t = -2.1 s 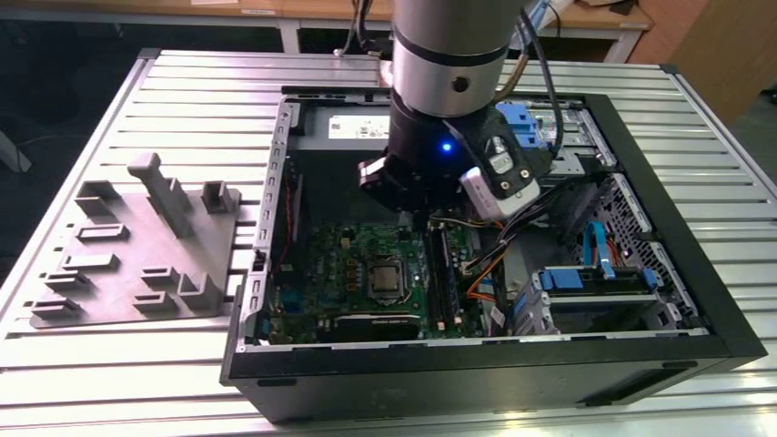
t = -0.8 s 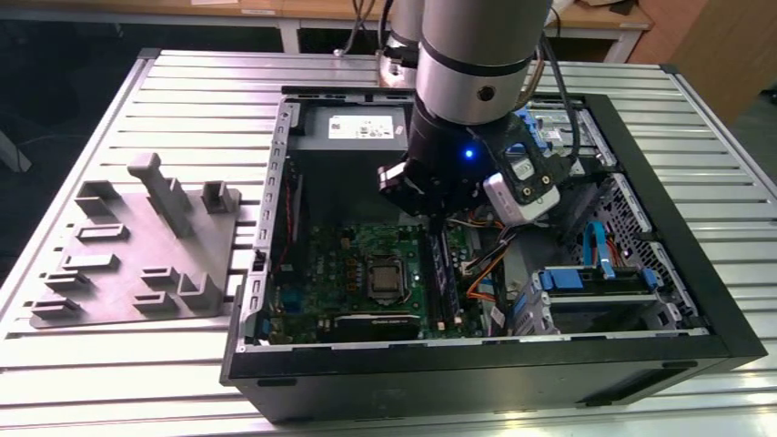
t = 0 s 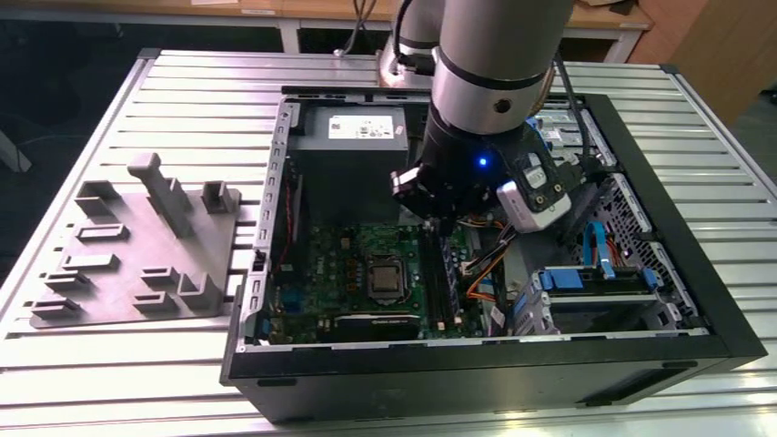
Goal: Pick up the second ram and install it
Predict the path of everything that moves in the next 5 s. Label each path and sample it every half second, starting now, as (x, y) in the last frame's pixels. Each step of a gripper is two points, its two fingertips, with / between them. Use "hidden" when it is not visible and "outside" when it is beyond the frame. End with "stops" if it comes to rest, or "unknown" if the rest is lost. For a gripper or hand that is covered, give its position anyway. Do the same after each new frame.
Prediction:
RAM stick: (448, 256) (449, 261) (449, 263) (448, 266) (447, 267) stops
gripper: (444, 230)/(443, 230) (445, 232)/(444, 232) (444, 233)/(443, 233) (443, 237)/(441, 237) (440, 239)/(439, 239) (439, 242)/(438, 242) (439, 243)/(438, 243) (439, 244)/(438, 244) (439, 246)/(437, 246) stops

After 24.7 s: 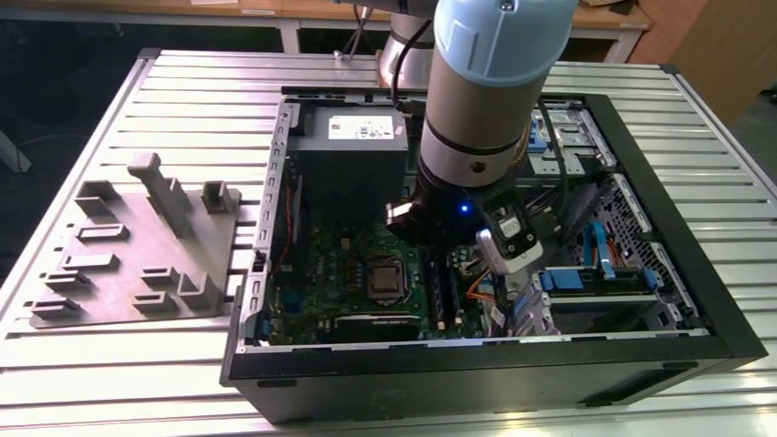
gripper: (443, 255)/(431, 255) (437, 255)/(437, 255) (437, 255)/(437, 255) (437, 255)/(437, 255) (437, 255)/(437, 255) (436, 250)/(436, 250) (435, 242)/(435, 242) (434, 236)/(434, 236) (433, 230)/(433, 230) stops

